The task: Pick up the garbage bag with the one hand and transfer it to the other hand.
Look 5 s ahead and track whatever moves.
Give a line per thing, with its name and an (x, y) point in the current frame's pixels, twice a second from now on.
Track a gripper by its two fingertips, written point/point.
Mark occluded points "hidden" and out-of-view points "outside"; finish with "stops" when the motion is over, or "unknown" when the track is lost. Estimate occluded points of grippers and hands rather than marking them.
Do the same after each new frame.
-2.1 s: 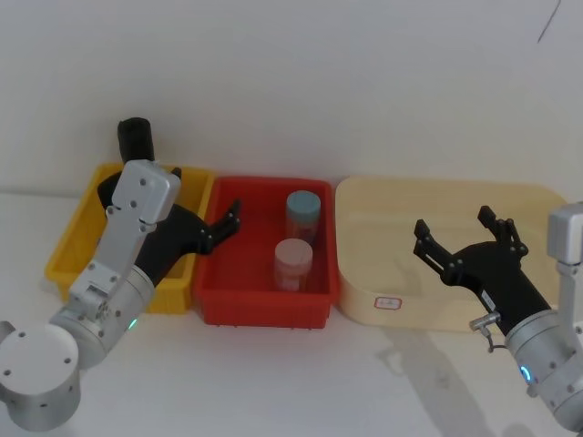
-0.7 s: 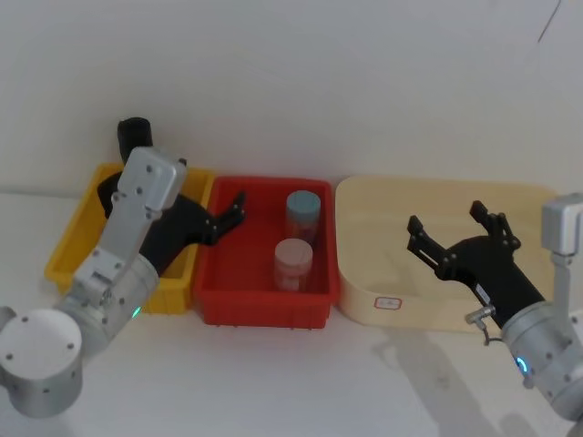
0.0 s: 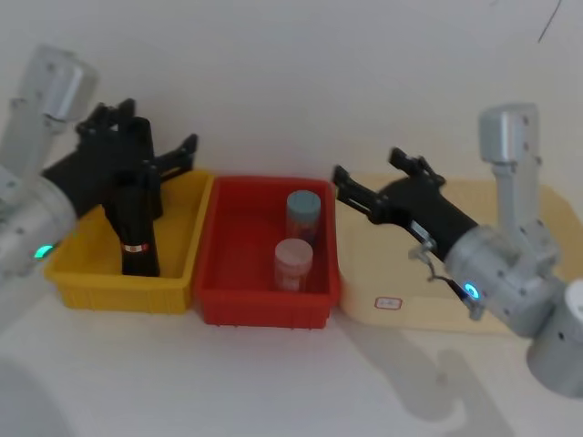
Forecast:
robot's left gripper: (139, 100)/(200, 137) (76, 137)/(133, 172) (54, 171)/(109, 201) (43, 185)/(97, 211) (45, 176)/(98, 200) (73, 170)/(123, 192) (98, 178)/(145, 198) (112, 186)/(157, 206) (131, 185)/(174, 207) (136, 184)/(179, 206) (138, 183)/(180, 206)
robot's right gripper: (333, 166)/(388, 147) (271, 162)/(323, 142) (241, 180)/(290, 159) (240, 199)/(288, 176) (245, 207)/(291, 184) (248, 212)/(294, 191) (249, 215)/(295, 194) (248, 216)/(293, 195) (255, 225)/(299, 204) (262, 242)/(303, 220) (264, 254)/(304, 230)

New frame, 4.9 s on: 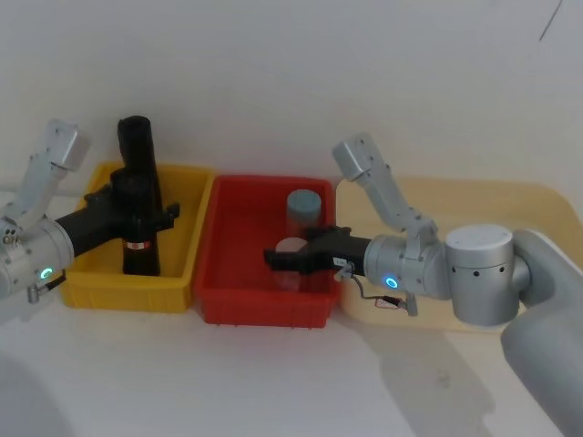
black garbage bag roll: (137, 224) (138, 224) (138, 224) (140, 225) (141, 220) (149, 190) (167, 130) (214, 110) (281, 119) (347, 133) (363, 144)
pink-lidded toothpick jar: (293, 265) (293, 265) (291, 266) (289, 267) (288, 263) (294, 236) (328, 173) (377, 154) (436, 164) (445, 254) (506, 258)
robot's left gripper: (138, 183)/(180, 206) (138, 183)/(181, 206) (139, 183)/(180, 205) (148, 187)/(173, 200) (151, 189)/(170, 199) (158, 148)/(178, 160) (170, 73)/(191, 87) (220, 58)/(239, 72) (299, 74)/(315, 88) (366, 92)/(379, 106) (384, 104)/(396, 118)
robot's right gripper: (263, 251)/(304, 228) (263, 261)/(303, 237) (266, 261)/(298, 242) (269, 260)/(295, 244) (269, 261)/(295, 244) (269, 227)/(296, 210) (301, 154)/(332, 137) (369, 114)/(406, 99) (425, 144)/(462, 133) (439, 167)/(485, 156) (439, 176)/(495, 163)

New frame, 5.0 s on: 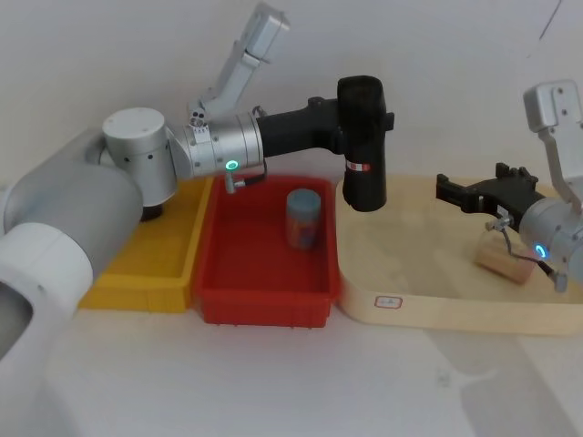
black garbage bag roll: (363, 144) (365, 151) (370, 155) (367, 160) (360, 165) (354, 171) (361, 169) (371, 166) (375, 168) (381, 166) (389, 164)
pink-lidded toothpick jar: (506, 258) (504, 259) (497, 271) stops
robot's left gripper: (384, 104)/(396, 118) (386, 112)/(398, 126) (393, 116)/(405, 130) (390, 120)/(402, 134) (381, 126)/(394, 141) (373, 131)/(386, 146) (387, 126)/(399, 141) (391, 127)/(404, 142) (388, 133)/(401, 149) (395, 131)/(408, 146) (404, 132)/(417, 148)
robot's right gripper: (439, 176)/(495, 163) (419, 175)/(474, 158) (375, 186)/(426, 163) (317, 202)/(363, 174) (304, 203)/(351, 174) (325, 214)/(372, 187) (314, 216)/(360, 189) (329, 195)/(377, 172) (354, 197)/(403, 174) (362, 204)/(412, 183) (380, 187)/(433, 167)

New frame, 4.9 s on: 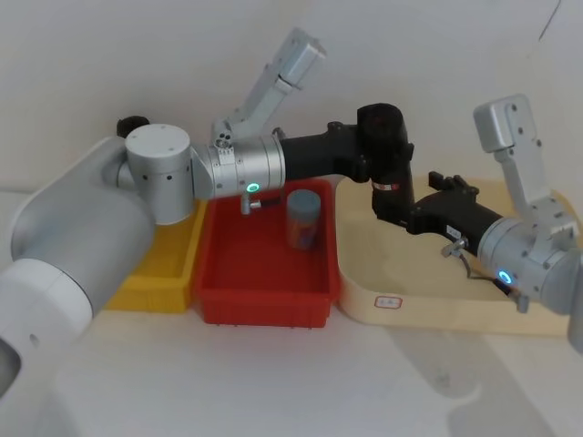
black garbage bag roll: (387, 165) (395, 163) (401, 159) (404, 159) (404, 160) (404, 160) (401, 162) (400, 162) (415, 156) (431, 150) (457, 195)
robot's left gripper: (402, 132)/(415, 148) (411, 132)/(425, 147) (419, 128)/(433, 144) (424, 127)/(438, 142) (426, 127)/(440, 142) (426, 127)/(440, 142) (426, 127)/(440, 142) (426, 127)/(440, 142) (423, 123)/(445, 146) (417, 118)/(450, 153) (417, 118)/(450, 153)
robot's right gripper: (376, 192)/(429, 171) (378, 179)/(433, 157) (370, 175)/(424, 152) (368, 175)/(422, 152) (367, 175)/(421, 152) (363, 178)/(416, 155) (367, 176)/(408, 158) (372, 174)/(402, 160) (371, 174)/(401, 160) (397, 163)/(428, 151) (445, 144)/(486, 135)

